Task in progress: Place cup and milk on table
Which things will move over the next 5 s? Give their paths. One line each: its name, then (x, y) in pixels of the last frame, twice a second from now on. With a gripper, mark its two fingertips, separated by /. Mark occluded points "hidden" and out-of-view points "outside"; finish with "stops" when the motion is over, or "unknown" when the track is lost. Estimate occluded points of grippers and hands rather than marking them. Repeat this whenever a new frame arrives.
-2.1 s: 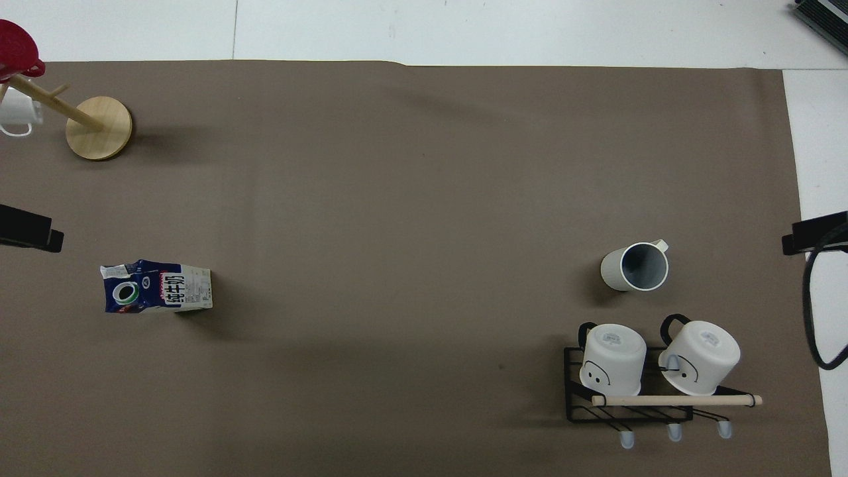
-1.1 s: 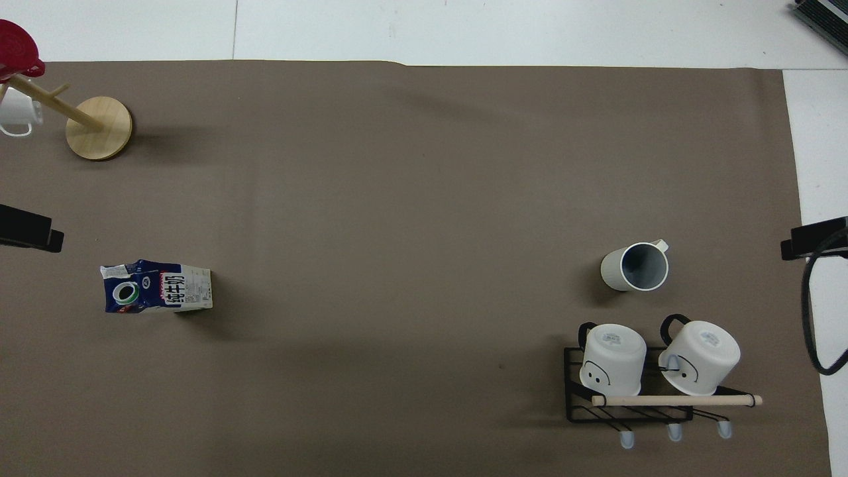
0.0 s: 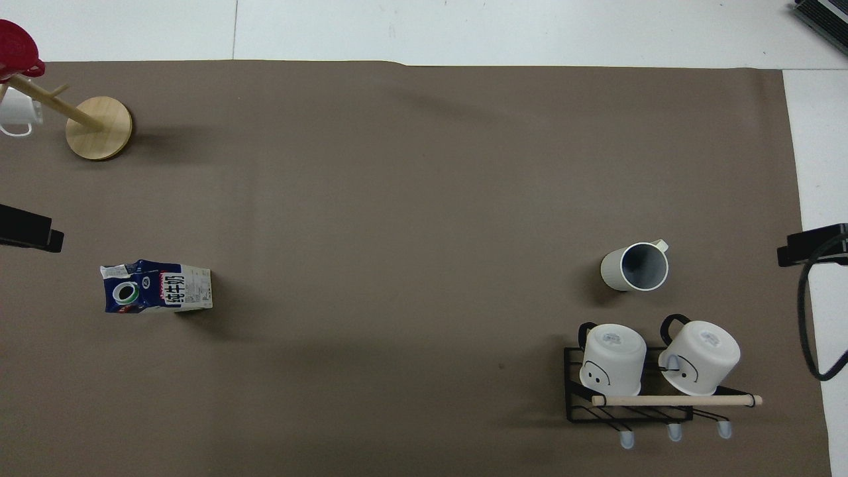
left gripper: (62, 235)/(60, 250) (62, 235)/(60, 250) (61, 235)/(58, 250) (59, 235)/(57, 250) (54, 235)/(52, 251) (45, 236)/(43, 252) (43, 237)/(40, 253) (55, 240)/(52, 256) (98, 268)/(96, 282) (111, 264)/(110, 279) (110, 271)/(109, 287)
right gripper: (778, 249)/(779, 265) (778, 249)/(779, 265) (777, 252)/(778, 267) (774, 253)/(775, 269) (741, 245)/(743, 261) (665, 237)/(667, 254) (619, 254)/(622, 270) (618, 260)/(622, 276) (613, 262)/(619, 278) (614, 261)/(619, 276) (618, 260)/(621, 270)

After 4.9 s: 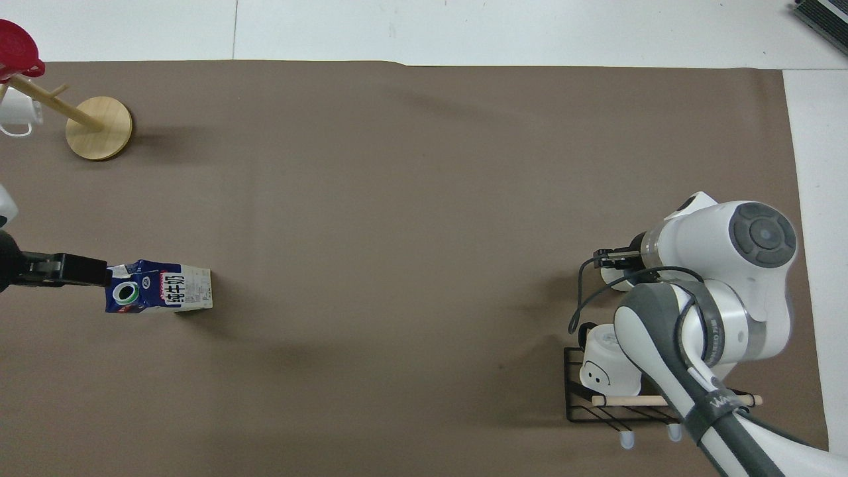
white cup with gray interior: (635, 266) (633, 258) (623, 250) (597, 250) (567, 256) hidden hidden hidden hidden (437, 286) (437, 286)
blue and white milk carton: (156, 288) (156, 288) (156, 288) (156, 288) (156, 288) (156, 288) (156, 288) (156, 288) (159, 288) (158, 285) (214, 289)
left gripper: (110, 270)/(109, 286) (110, 272)/(109, 288) (110, 272)/(109, 288) (110, 272)/(109, 288) (118, 277)/(117, 292) (140, 283)/(140, 301) (152, 284)/(152, 303) (164, 284)/(164, 302) (163, 283)/(163, 299) (158, 279)/(158, 295) (218, 283)/(218, 299)
right gripper: (617, 262)/(620, 273) (620, 251)/(622, 261) (607, 241)/(608, 251) (577, 238)/(578, 247) (531, 245)/(530, 254) (450, 261)/(449, 268) (428, 272)/(425, 279) (417, 278)/(414, 285) (418, 274)/(412, 287) (436, 234)/(429, 250) (488, 211)/(482, 227)

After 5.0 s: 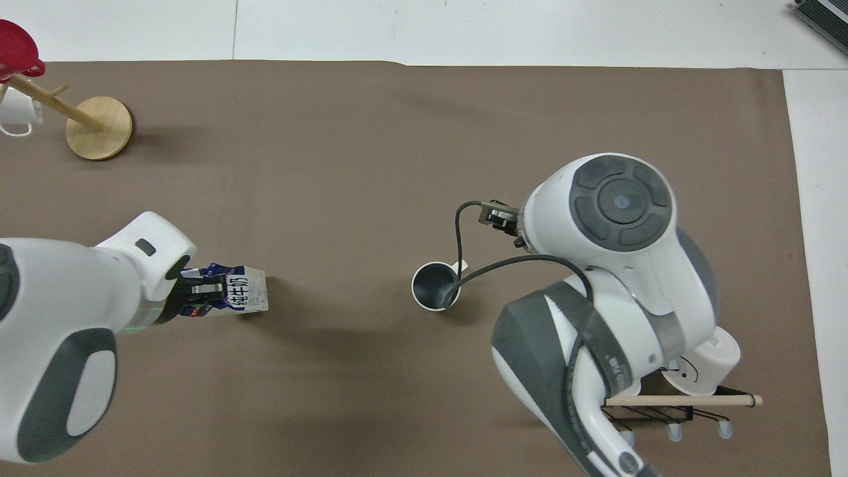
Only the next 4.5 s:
blue and white milk carton: (220, 290) (302, 298) (331, 299) (359, 299) stops
left gripper: (225, 284)/(225, 299) (321, 294)/(321, 311) (353, 295)/(353, 312) (383, 293)/(383, 311) (400, 290)/(395, 313) (365, 275)/(364, 293) (276, 269)/(277, 287) (88, 250)/(88, 267) (68, 259)/(67, 276) (62, 260)/(61, 277)
right gripper: (493, 211)/(488, 227) (565, 218)/(565, 236) (619, 229)/(619, 247) (716, 251)/(717, 268) (761, 241)/(762, 256) (730, 229)/(730, 245) (759, 231)/(760, 247) (768, 237)/(771, 253) stops

